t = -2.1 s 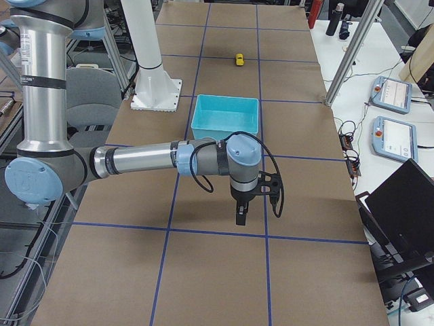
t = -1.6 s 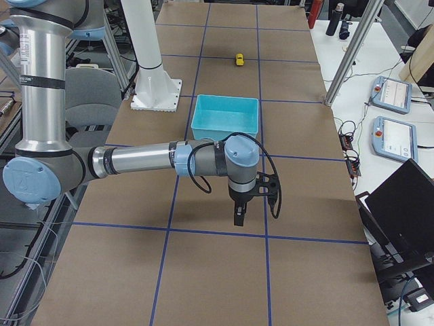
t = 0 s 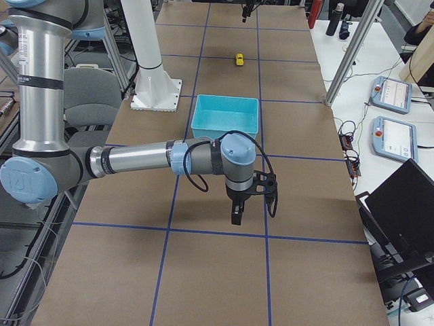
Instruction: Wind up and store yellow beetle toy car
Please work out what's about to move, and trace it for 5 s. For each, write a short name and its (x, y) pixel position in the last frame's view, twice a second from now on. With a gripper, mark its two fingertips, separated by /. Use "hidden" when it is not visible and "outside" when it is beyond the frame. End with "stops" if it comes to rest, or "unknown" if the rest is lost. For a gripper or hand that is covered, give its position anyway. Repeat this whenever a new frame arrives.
robot's left gripper: (247, 21)/(242, 26) (245, 42)/(236, 47) (238, 56)/(226, 60) (243, 60)/(230, 61) (245, 61)/(232, 60) (247, 58)/(234, 58) (245, 59)/(232, 59) (245, 62)/(233, 61) (244, 62)/(234, 62) (243, 61)/(236, 61) (245, 58)/(238, 58)

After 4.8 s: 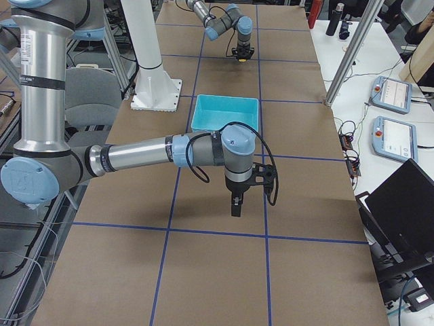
robot's right gripper: (239, 192)/(237, 215) (238, 194)/(235, 217) (236, 195)/(234, 218) stops

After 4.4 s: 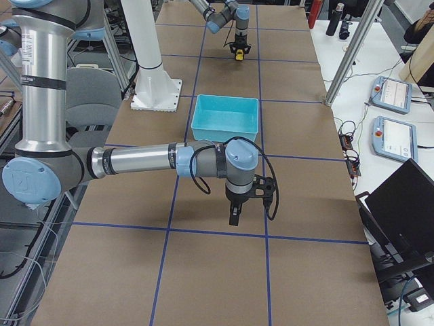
yellow beetle toy car: (239, 54) (239, 53) (239, 52) (239, 51) (239, 50) (239, 49) (239, 48) (239, 51) (238, 63) (237, 78) (236, 93)
robot's left gripper: (242, 58)/(235, 58) (242, 57)/(235, 57) (242, 55)/(235, 55) (242, 55)/(235, 54) (242, 54)/(235, 54) (242, 53)/(235, 53) (241, 52)/(235, 52) (244, 51)/(232, 50) (244, 50)/(232, 50) (246, 49)/(234, 49) (251, 40)/(239, 41)

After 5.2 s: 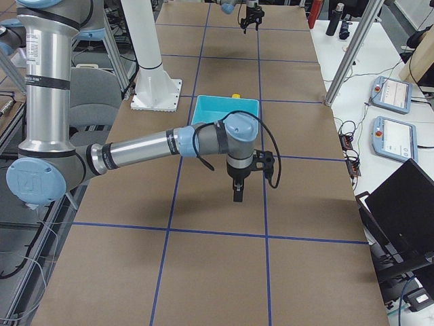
yellow beetle toy car: (235, 100) (235, 100) (235, 100) (235, 100) (235, 100) (235, 100) (235, 100) (235, 100) (235, 100) (235, 98) (234, 88)
robot's left gripper: (254, 31)/(243, 34) (253, 9)/(246, 14) outside outside stops
robot's right gripper: (238, 181)/(237, 203) (241, 116)/(244, 133) (251, 84)/(261, 96) (247, 73)/(263, 79) (224, 77)/(240, 80) (227, 89)/(242, 89) (228, 95)/(243, 95) (229, 96)/(244, 97) (229, 99)/(243, 99) (230, 99)/(238, 99) (231, 81)/(239, 82)

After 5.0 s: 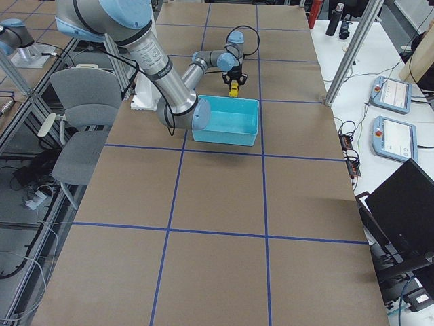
yellow beetle toy car: (234, 89) (237, 75) (236, 81) (233, 99) (231, 108) (229, 117) (227, 123) stops
robot's right gripper: (231, 84)/(239, 84) (233, 64)/(242, 64) (233, 83)/(242, 83) (228, 102)/(236, 101) (224, 113)/(232, 113) (223, 121)/(231, 120) (222, 123)/(231, 122) (219, 117)/(236, 117) (229, 101)/(247, 102) (254, 111)/(271, 121) (264, 174)/(270, 196)

